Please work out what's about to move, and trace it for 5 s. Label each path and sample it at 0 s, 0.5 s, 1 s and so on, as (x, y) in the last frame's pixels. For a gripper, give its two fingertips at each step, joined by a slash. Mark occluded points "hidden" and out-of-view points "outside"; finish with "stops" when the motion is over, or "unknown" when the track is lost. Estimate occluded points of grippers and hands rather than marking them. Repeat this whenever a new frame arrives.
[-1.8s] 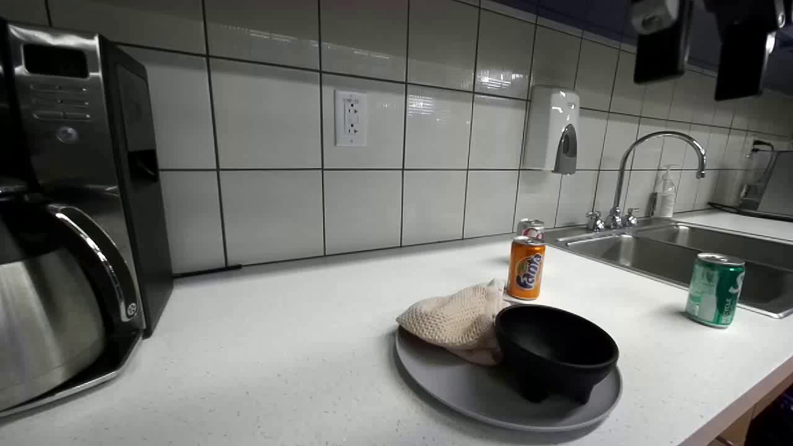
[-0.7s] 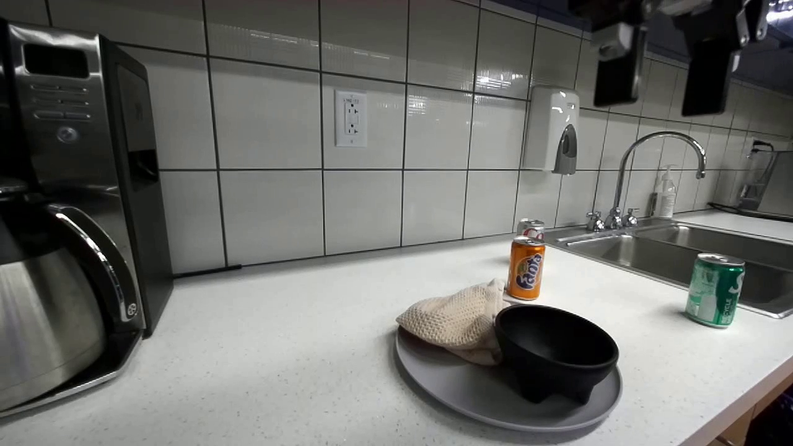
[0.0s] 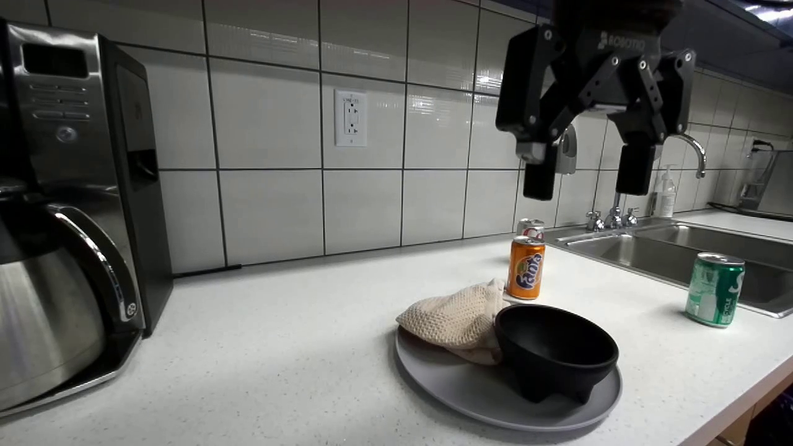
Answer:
black footed bowl: (556, 351) (556, 351) (556, 351) (556, 351) (556, 351) (556, 351) (556, 351) (556, 351) (542, 346) (527, 338) (515, 326)
gripper: (622, 192)/(542, 197) (614, 222)/(548, 234) (580, 250)/(526, 268) (548, 275)/(493, 295) (533, 299)/(477, 320) (528, 314)/(473, 335) (527, 328)/(473, 351) (523, 338)/(471, 361) (508, 352)/(487, 361) (493, 340)/(488, 343) (483, 330)/(478, 332)

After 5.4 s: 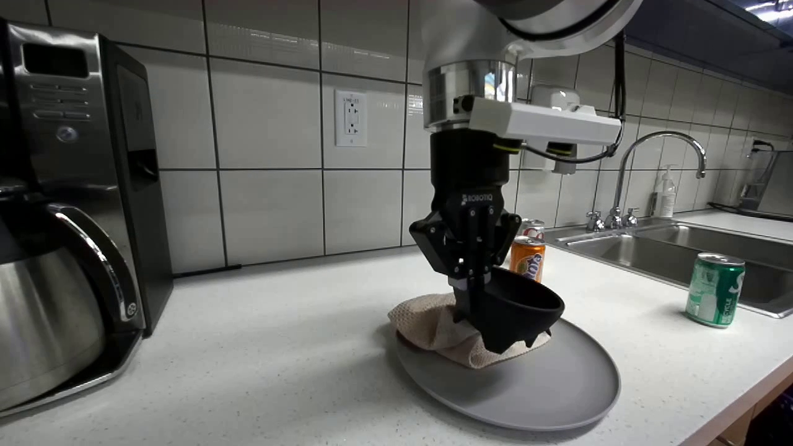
black footed bowl: (507, 307) (481, 292) (456, 276) (413, 279) (369, 291) (349, 296) (343, 299) (337, 301) stops
gripper: (472, 308)/(466, 310) (459, 286)/(453, 288) (429, 267)/(423, 269) (380, 282)/(374, 284) (333, 295)/(327, 298) (317, 304)/(311, 308) (311, 313)/(306, 316) (309, 312)/(304, 315) (312, 313)/(307, 317) (318, 292)/(286, 313) (320, 254)/(267, 280)

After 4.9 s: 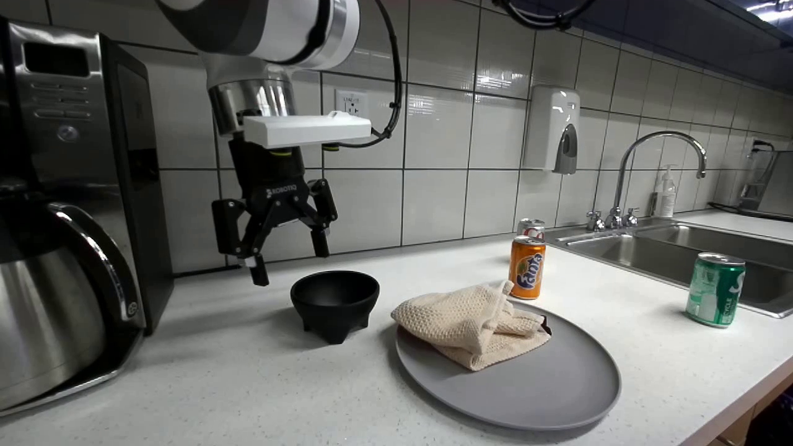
gripper: (319, 257)/(267, 284) (345, 244)/(289, 270) (402, 250)/(349, 279) (453, 272)/(406, 305) (480, 293)/(437, 327) (490, 304)/(448, 337) (491, 317)/(448, 351) (491, 320)/(449, 353) (487, 327)/(452, 354) (475, 340)/(465, 348) (470, 340)/(467, 343)

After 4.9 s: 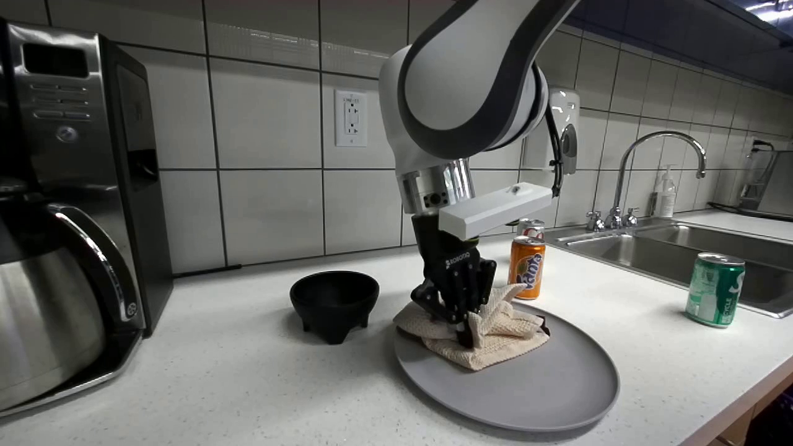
beige knitted towel: (472, 328) (466, 325) (454, 320) (416, 317) (393, 316) (373, 314) (312, 323) (269, 353) (260, 379) (261, 393) (263, 401)
gripper: (471, 341)/(468, 344) (458, 327)/(454, 329) (435, 308)/(431, 310) (419, 291)/(415, 293) (403, 282)/(398, 284) (378, 272)/(372, 275) (337, 263)/(331, 266) (304, 290)/(298, 294) (296, 319)/(291, 322) (302, 340)/(296, 343) (309, 368)/(304, 372)

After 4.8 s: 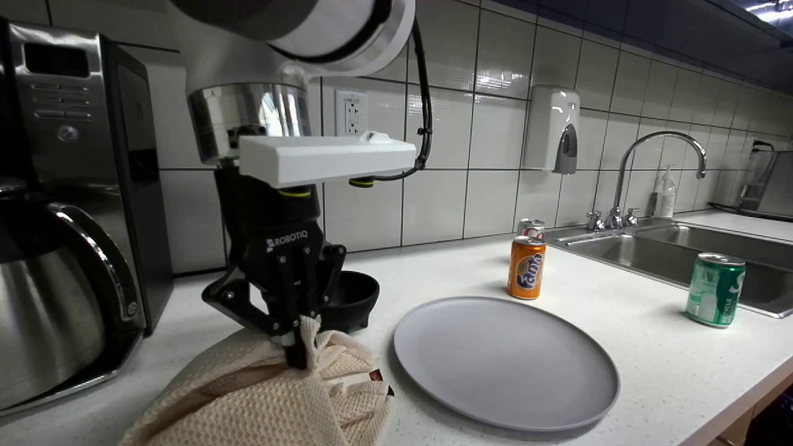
gripper: (306, 357)/(301, 361) (314, 372)/(303, 381) (326, 334)/(275, 368) (347, 281)/(279, 314) (409, 265)/(351, 291) (485, 248)/(435, 265) (549, 246)/(503, 260) (600, 249)/(554, 261) (623, 247)/(579, 256) (630, 246)/(587, 251) (618, 250)/(578, 255)

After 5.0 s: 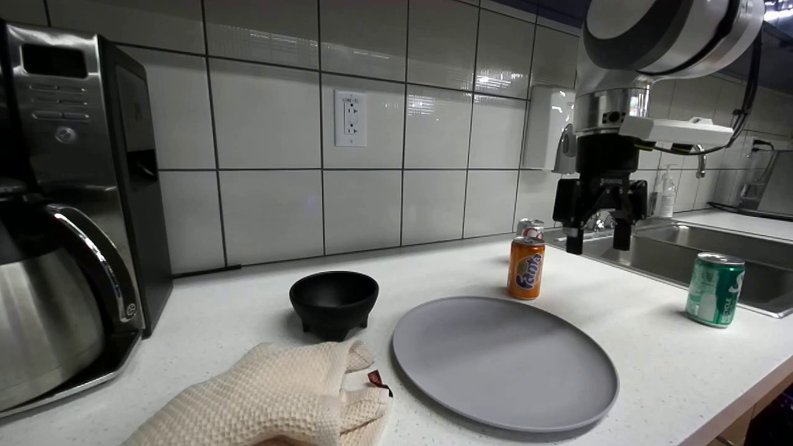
orange Fanta can: (525, 269) (525, 269) (525, 269) (525, 269) (525, 269) (525, 269) (523, 269) (519, 266) (511, 262) (506, 264) (498, 269)
gripper: (618, 250)/(578, 255) (597, 252)/(561, 258) (578, 255)/(545, 261) (559, 256)/(527, 262) (550, 258)/(519, 265) (541, 262)/(517, 267) (538, 262)/(518, 267) (534, 260)/(513, 265) (525, 255)/(505, 261) (520, 253)/(501, 260) (513, 259)/(494, 267)

